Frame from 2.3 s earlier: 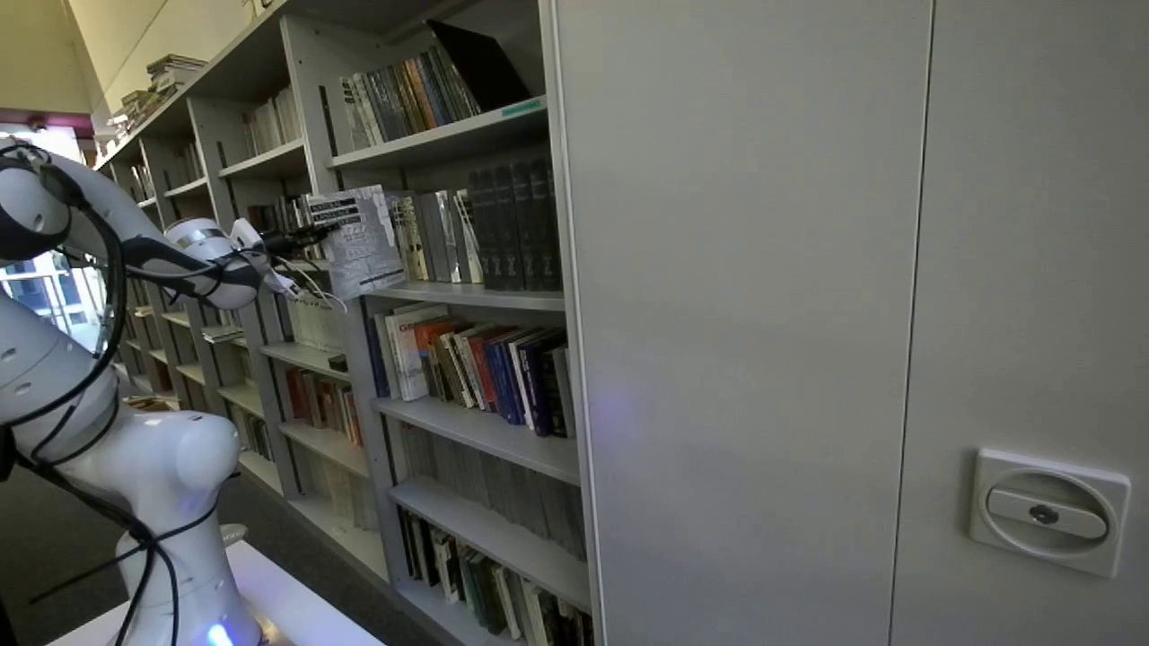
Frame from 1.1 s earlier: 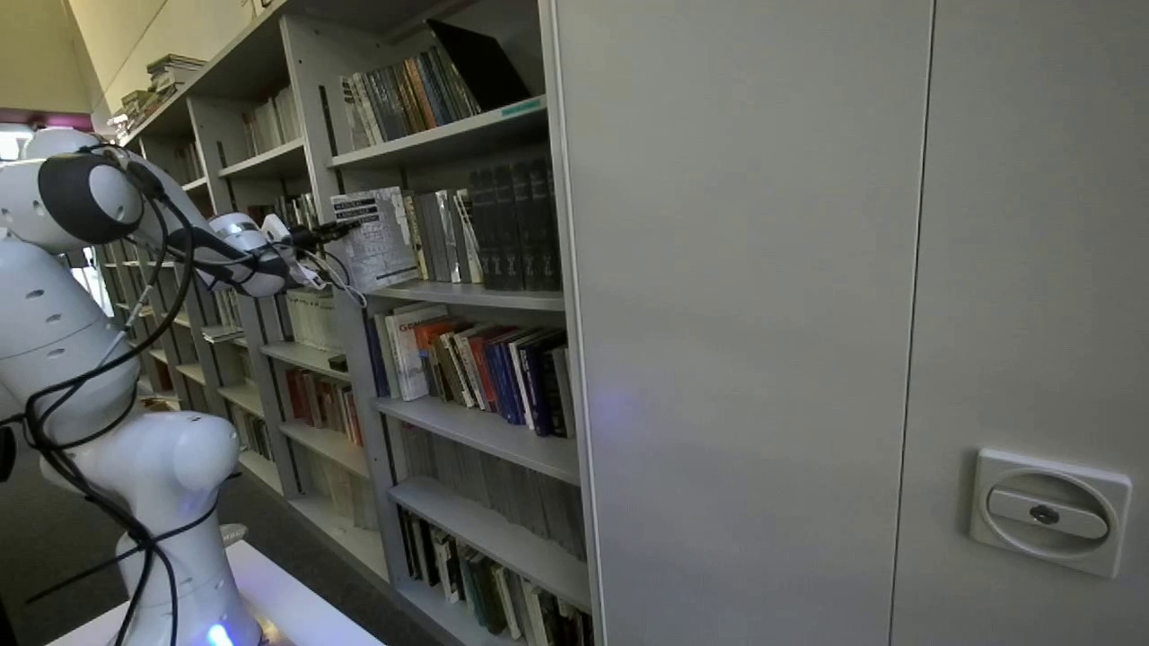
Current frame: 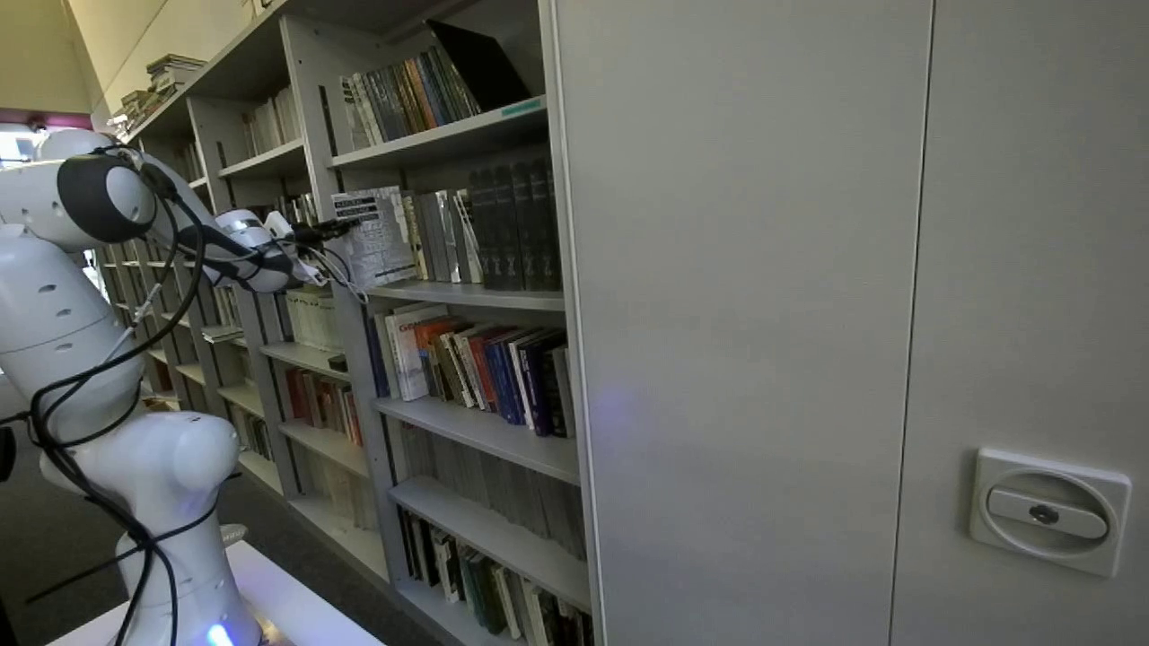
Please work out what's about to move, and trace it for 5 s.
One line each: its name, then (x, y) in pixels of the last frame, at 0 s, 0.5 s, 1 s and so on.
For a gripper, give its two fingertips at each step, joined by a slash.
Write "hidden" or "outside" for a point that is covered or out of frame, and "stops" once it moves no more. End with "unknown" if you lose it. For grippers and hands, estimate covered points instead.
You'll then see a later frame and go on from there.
white book with black print: (373, 237) (368, 241) (364, 242) (362, 244) (359, 245) (355, 242) (351, 238) (347, 235) stops
gripper: (358, 219)/(357, 219) (354, 222)/(352, 222) (349, 225)/(347, 224) (345, 227)/(344, 227) (344, 230)/(342, 230) (341, 222)/(339, 223) (337, 217)/(335, 217) (332, 216)/(330, 216) (328, 218)/(326, 218) stops

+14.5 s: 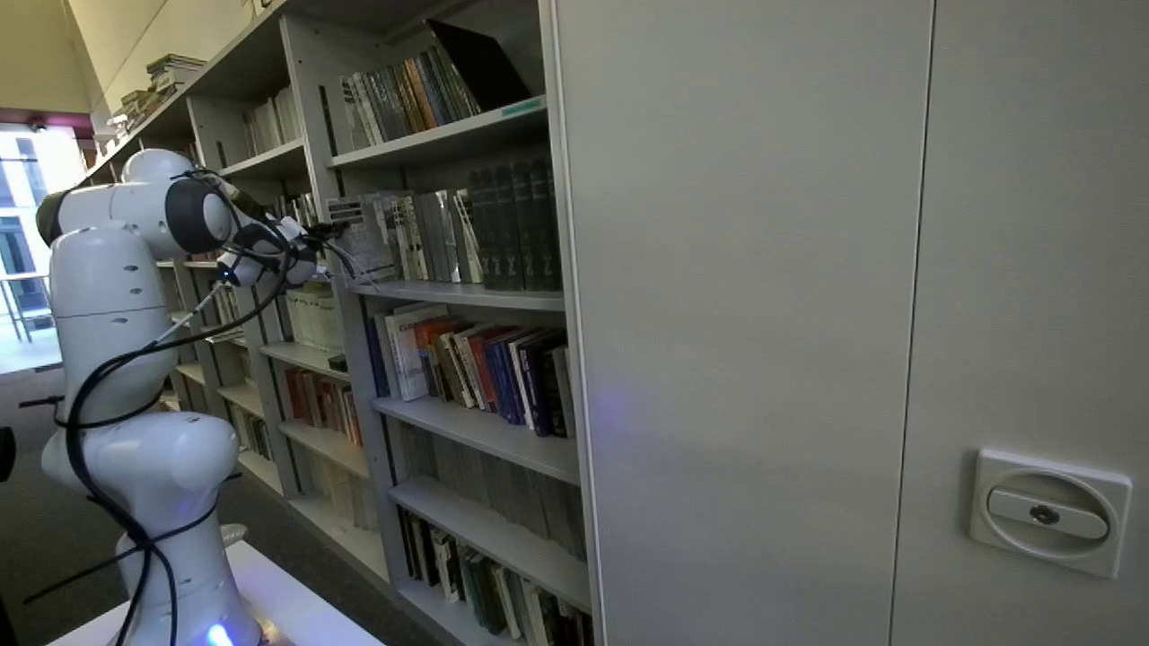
white book with black print: (361, 242) (365, 241) (370, 240) (375, 238) (380, 237) (385, 236) stops
gripper: (347, 222)/(344, 222) (350, 220)/(348, 220) (357, 219)/(355, 219) (362, 218)/(359, 218) (369, 216)/(367, 216) (374, 214)/(372, 214) (379, 213)/(377, 213) stops

